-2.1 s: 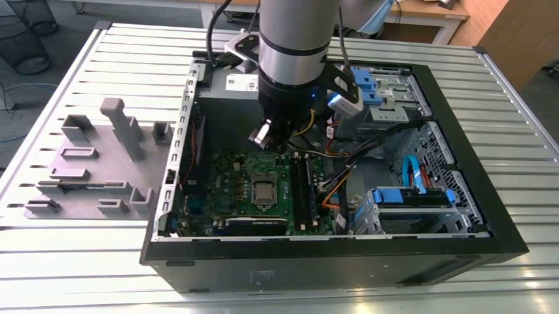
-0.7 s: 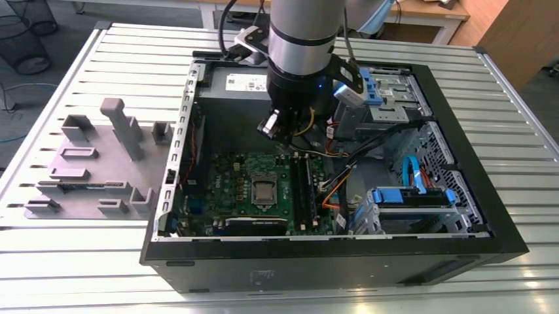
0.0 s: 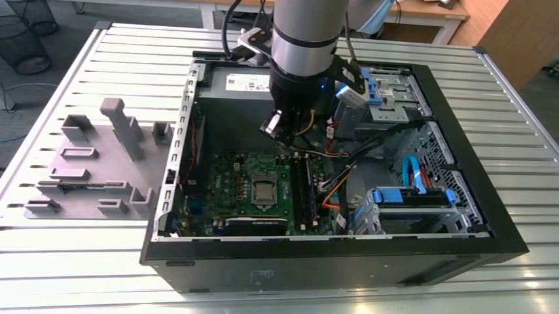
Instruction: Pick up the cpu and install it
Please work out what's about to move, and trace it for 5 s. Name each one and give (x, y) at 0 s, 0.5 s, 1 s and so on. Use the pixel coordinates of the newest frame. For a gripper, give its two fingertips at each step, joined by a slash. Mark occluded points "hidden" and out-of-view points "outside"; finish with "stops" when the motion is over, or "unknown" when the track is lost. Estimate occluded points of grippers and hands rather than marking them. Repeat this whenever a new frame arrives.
gripper: (289, 145)/(289, 145) (289, 145)/(289, 145) (289, 147)/(289, 147) (289, 147)/(289, 147) (289, 149)/(288, 149) (288, 150)/(288, 150) (288, 151)/(287, 152) (287, 154)/(287, 154) (287, 157)/(287, 157) (286, 160)/(286, 160) (286, 164)/(286, 164)

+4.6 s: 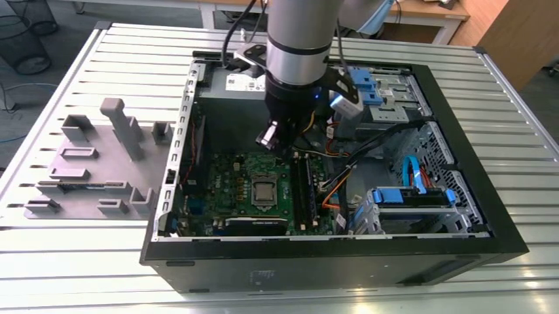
gripper: (286, 160)/(286, 161) (286, 164)/(286, 165) (285, 169)/(285, 169) (285, 173)/(284, 173) (285, 173)/(284, 173) (284, 174)/(284, 174) (284, 176)/(284, 176) (283, 178)/(283, 178) (283, 180)/(283, 180) stops

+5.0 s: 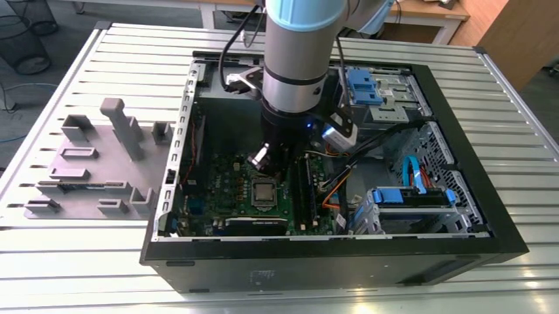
gripper: (283, 183)/(282, 183) (282, 184)/(282, 184) (282, 185)/(282, 185) (282, 185)/(282, 185) (283, 186)/(283, 186) (284, 188)/(284, 189) (284, 191)/(284, 191) (285, 194)/(285, 194) stops

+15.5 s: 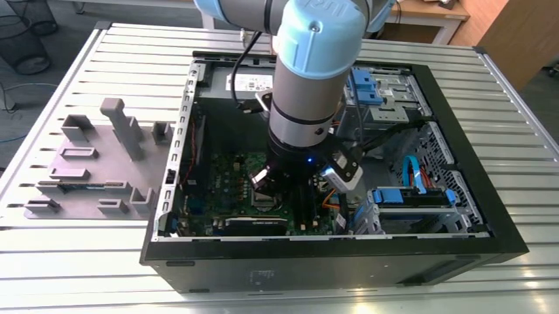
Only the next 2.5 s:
gripper: (287, 201)/(287, 201) (287, 198)/(287, 198) (285, 198)/(285, 198) (276, 198)/(276, 198) (271, 197)/(271, 197) (269, 192)/(269, 192)

